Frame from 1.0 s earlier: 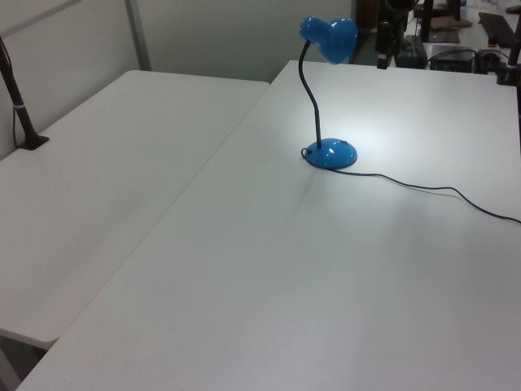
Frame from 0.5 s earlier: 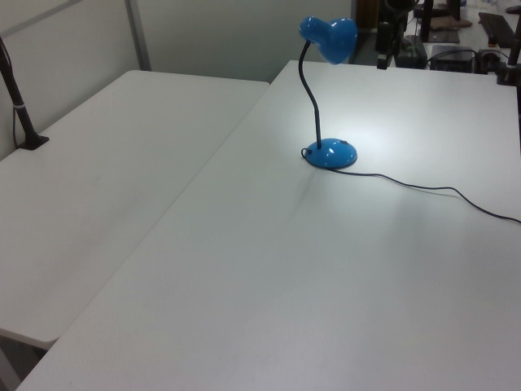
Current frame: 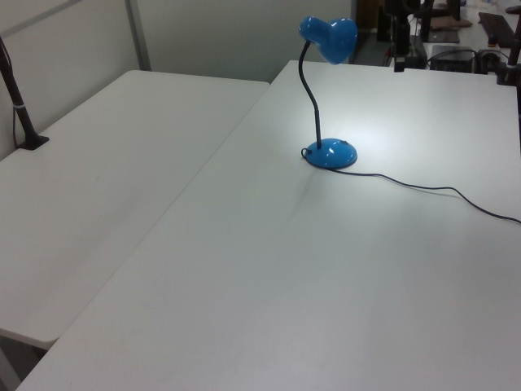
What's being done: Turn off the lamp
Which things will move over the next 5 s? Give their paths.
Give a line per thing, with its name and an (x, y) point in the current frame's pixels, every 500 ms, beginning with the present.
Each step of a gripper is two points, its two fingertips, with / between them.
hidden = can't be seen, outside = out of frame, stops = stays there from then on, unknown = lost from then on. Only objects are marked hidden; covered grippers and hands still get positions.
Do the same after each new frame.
gripper: (396, 57)/(398, 71) (393, 93)/(395, 100) (369, 119)/(369, 119) (353, 132)/(353, 132) (348, 136)/(348, 136) (346, 140)/(346, 140) (345, 139)/(345, 139) (345, 139)/(345, 139) (345, 140)/(345, 140) (346, 141)/(346, 141) (352, 145)/(352, 145)

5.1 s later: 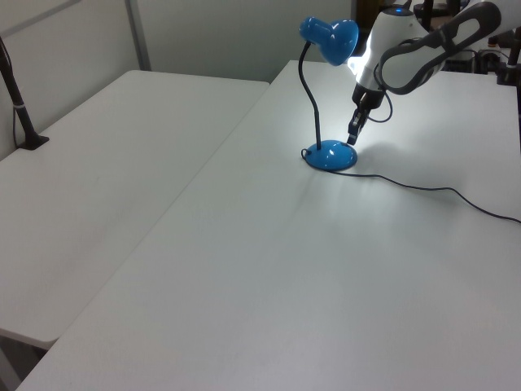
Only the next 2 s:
gripper: (351, 143)/(351, 143) (349, 144)/(349, 144) (352, 147)/(352, 147) (383, 142)/(383, 142) (408, 79)/(407, 85)

